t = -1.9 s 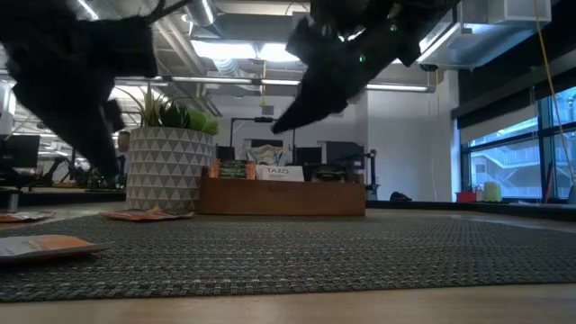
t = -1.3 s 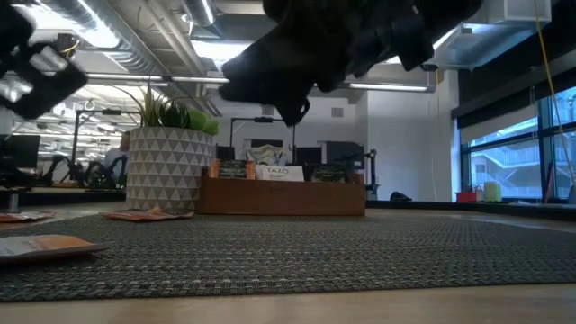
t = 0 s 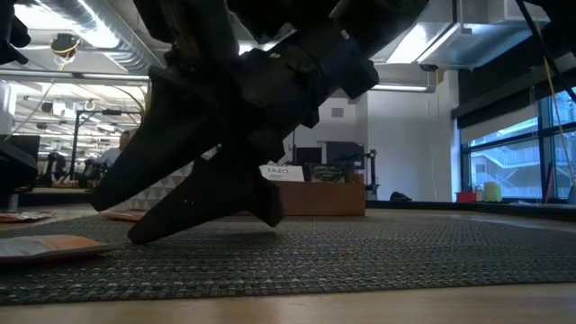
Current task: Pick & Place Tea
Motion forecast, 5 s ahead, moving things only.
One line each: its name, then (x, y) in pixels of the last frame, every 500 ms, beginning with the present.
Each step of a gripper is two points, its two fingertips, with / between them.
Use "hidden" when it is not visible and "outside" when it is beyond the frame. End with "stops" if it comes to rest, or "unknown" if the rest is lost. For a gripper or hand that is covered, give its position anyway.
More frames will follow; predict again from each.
white and orange Tazo tea packet: (38, 248) (43, 197) (13, 148) (7, 132) (12, 136) (90, 118) (194, 83) hidden (297, 2) (297, 6) (297, 9)
grey woven placemat: (288, 251) (288, 244) (288, 239) (288, 238) (287, 245) (284, 257) stops
robot's left gripper: outside outside outside outside outside outside (139, 43)/(133, 34) (277, 56)/(280, 42) (297, 54)/(302, 34) (291, 26)/(293, 4) (292, 20)/(293, 8)
robot's right gripper: (95, 208)/(133, 241) (87, 202)/(126, 239) (50, 159)/(92, 212) (20, 111)/(63, 177) (37, 130)/(51, 155) (88, 88)/(89, 91) outside outside outside (330, 8)/(330, 9) (330, 15)/(330, 16)

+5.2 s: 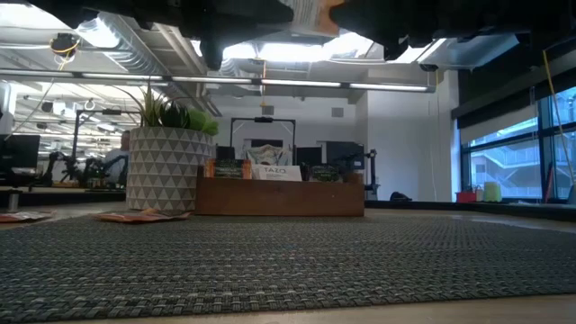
white and orange Tazo tea packet: (297, 10) (291, 32) (287, 74) (285, 100) (286, 100) (285, 100) (287, 100) (284, 108) (277, 121) (274, 157) (275, 173)
robot's left gripper: (292, 19)/(292, 14) (284, 39)/(284, 39) (258, 111)/(258, 111) (262, 103)/(262, 103) (265, 99)/(265, 99) (264, 101)/(264, 101) (253, 109)/(253, 102) outside outside outside outside
robot's right gripper: (330, 16)/(330, 17) (342, 32)/(338, 45) (331, 16)/(326, 34) (286, 49)/(285, 61) (274, 56)/(272, 70) (275, 66)/(275, 67) (276, 73)/(276, 74) (294, 27)/(294, 28) (281, 97)/(281, 98) (277, 132)/(277, 132) (278, 151)/(278, 151)

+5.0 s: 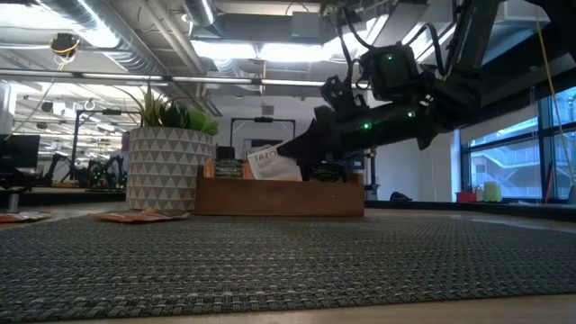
white and orange Tazo tea packet: (275, 173) (276, 180) (278, 186) (282, 185) (283, 184) (286, 185) (285, 185) (282, 185) (280, 185) stops
orange peach tea packet: (142, 216) (142, 216) (142, 216) (142, 216) (142, 216) (154, 215) (154, 215) (149, 215) stops
robot's left gripper: outside outside outside outside (128, 143)/(122, 139) (134, 217)/(133, 224) (120, 222)/(116, 230) (118, 219)/(113, 227) stops
robot's right gripper: (278, 151)/(278, 151) (282, 168)/(282, 168) (284, 159)/(289, 158) (288, 132)/(292, 130) (284, 88)/(282, 94) (257, 58)/(258, 71) (208, 137)/(219, 148) (172, 162)/(203, 187) (177, 169)/(206, 192) (173, 194)/(200, 214) (165, 201)/(185, 217)

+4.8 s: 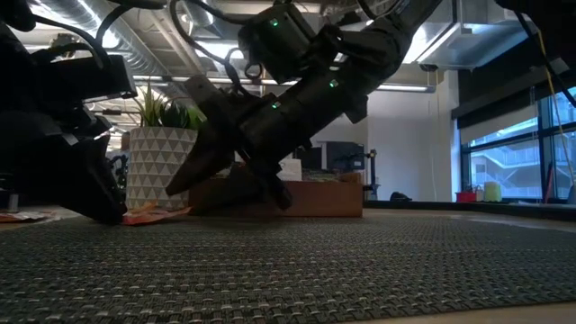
orange peach tea packet: (147, 215) (144, 215) (144, 218) (159, 184) (204, 114) (222, 143) (225, 169) (224, 182) stops
robot's left gripper: (120, 216)/(115, 224) (120, 216)/(115, 224) (117, 216)/(111, 224) (104, 157)/(94, 158) (109, 53)/(99, 43) (110, 54)/(101, 44) (112, 55)/(104, 45) (112, 55)/(104, 45) (112, 55)/(104, 45) (108, 58)/(98, 48) (28, 168)/(23, 168)
robot's right gripper: (169, 190)/(192, 209) (166, 203)/(179, 214) (178, 214)/(179, 215) (181, 164)/(182, 165) (241, 76)/(241, 76) (246, 119)/(246, 119) (244, 150)/(244, 150) (244, 163)/(244, 163) (244, 164)/(245, 164) (236, 144)/(242, 144) (224, 130)/(228, 136)

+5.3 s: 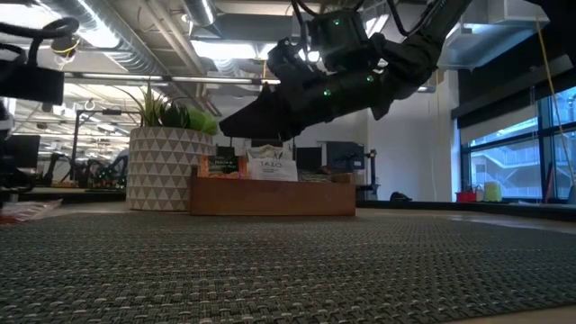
orange peach tea packet: (20, 212) (22, 212) (24, 216) (26, 218) (27, 219) (38, 219) (43, 216) (42, 218) (40, 219) (38, 220) (35, 222)
robot's left gripper: outside outside outside outside outside outside (12, 218)/outside (13, 218)/outside (8, 218)/outside outside outside
robot's right gripper: (221, 127)/(225, 132) (215, 100)/(220, 113) (154, 91)/(166, 104) (86, 170)/(108, 185) (89, 177)/(114, 187) (74, 203)/(102, 218) (72, 202)/(100, 218) (88, 211)/(102, 219) (98, 215)/(99, 216) (96, 216)/(97, 216) (84, 215)/(89, 217)

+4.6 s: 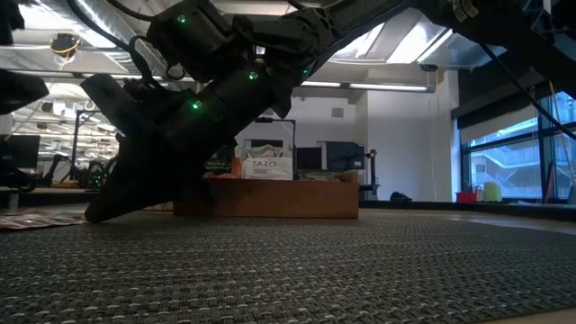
orange peach tea packet: (38, 221) (34, 223) (42, 223) (50, 222) (54, 221) (53, 215) (46, 196) (118, 163) (242, 120) (244, 125) (227, 143)
robot's left gripper: outside outside outside outside (0, 234)/outside (16, 233)/outside (13, 228)/outside (45, 102)/(21, 97) (34, 67)/(8, 57) (45, 51)/(22, 41) (62, 50)/(43, 42)
robot's right gripper: (93, 216)/(93, 216) (80, 212)/(90, 217) (75, 201)/(94, 214) (78, 206)/(97, 220) (90, 219)/(108, 230) (81, 215)/(100, 229) (100, 226)/(101, 227) (126, 152)/(126, 152) (259, 93)/(259, 93) (253, 89)/(253, 89) (244, 116)/(244, 116)

